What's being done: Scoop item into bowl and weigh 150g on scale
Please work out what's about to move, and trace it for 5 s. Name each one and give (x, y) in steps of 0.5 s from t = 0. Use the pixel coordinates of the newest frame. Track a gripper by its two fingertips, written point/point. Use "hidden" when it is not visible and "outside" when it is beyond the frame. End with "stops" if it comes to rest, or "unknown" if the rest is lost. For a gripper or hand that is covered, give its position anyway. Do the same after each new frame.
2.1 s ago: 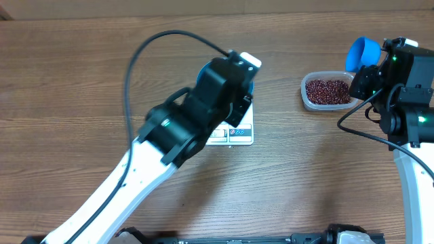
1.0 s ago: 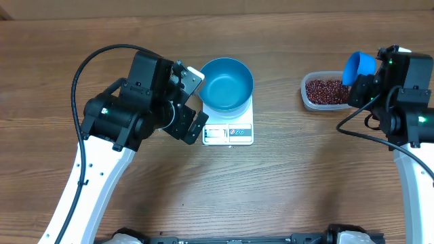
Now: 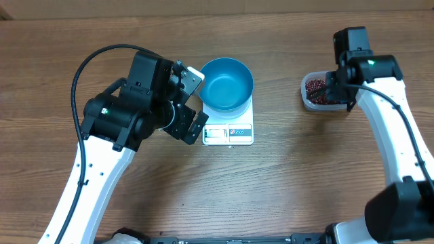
robot's right gripper: (346, 92)/(346, 92) (340, 95)/(341, 95) (339, 102)/(339, 102) (337, 95)/(337, 95) (336, 100)/(336, 100) (327, 107)/(327, 107) (337, 105)/(337, 105) (331, 113)/(331, 113) (327, 112)/(327, 112) (319, 110)/(319, 110) (320, 107)/(320, 107)

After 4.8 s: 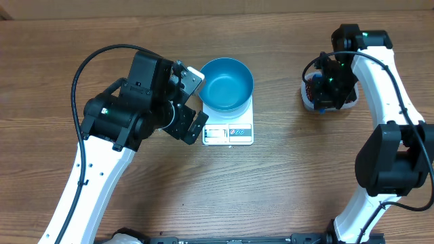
blue measuring scoop: (321, 89) (321, 91) (321, 91) (323, 91) (328, 90) (334, 89) (340, 85) (340, 77) (342, 71) (285, 70) (268, 72)
robot's right gripper: (317, 108)/(317, 108) (316, 108)/(316, 108) (314, 109)/(314, 109) (318, 109)/(318, 109) (324, 109)/(324, 109) (332, 107)/(332, 107) (342, 105)/(343, 105) (344, 100)/(344, 100) (346, 94)/(346, 94) (295, 96)/(295, 96) (263, 96)/(263, 96)

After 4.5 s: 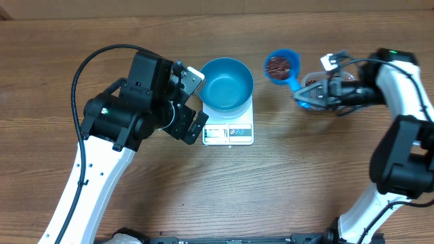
blue measuring scoop: (285, 70) (268, 72) (250, 74) (237, 77) (234, 76) (231, 76) (229, 75) (228, 74) (229, 78) stops
robot's right gripper: (295, 96)/(295, 96) (263, 96)/(263, 96) (253, 96)/(253, 96) (258, 95)/(258, 95) (262, 90)/(262, 90) (253, 84)/(253, 84) (251, 81)/(251, 81) (249, 84)/(249, 84) (247, 88)/(247, 88) (242, 93)/(242, 92) (242, 93)/(242, 93)

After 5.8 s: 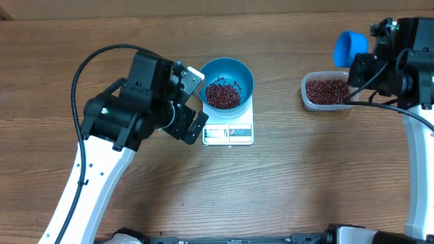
blue measuring scoop: (352, 52) hidden hidden hidden hidden hidden hidden (322, 92) (325, 92) stops
robot's right gripper: (358, 71)/(358, 71) (350, 89)/(350, 89) (343, 94)/(343, 94) (337, 99)/(337, 99) (334, 104)/(334, 104) (322, 113)/(323, 113) (314, 111)/(314, 111) (319, 109)/(319, 109) (333, 103)/(333, 103) (328, 105)/(328, 105) (340, 104)/(340, 104)

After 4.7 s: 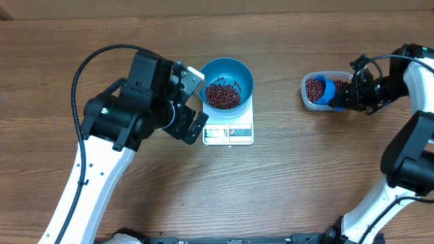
blue measuring scoop: (325, 91) (330, 91) (331, 90) (339, 85) (327, 72) (287, 68) (253, 66) (243, 66) (238, 68) stops
robot's right gripper: (331, 104)/(331, 104) (343, 103)/(343, 103) (343, 103)/(343, 103) (354, 99)/(354, 99) (348, 90)/(348, 90) (304, 84)/(304, 84) (273, 82)/(273, 82) (256, 83)/(256, 83) (256, 76)/(256, 76) (260, 79)/(260, 79) (263, 75)/(263, 75)

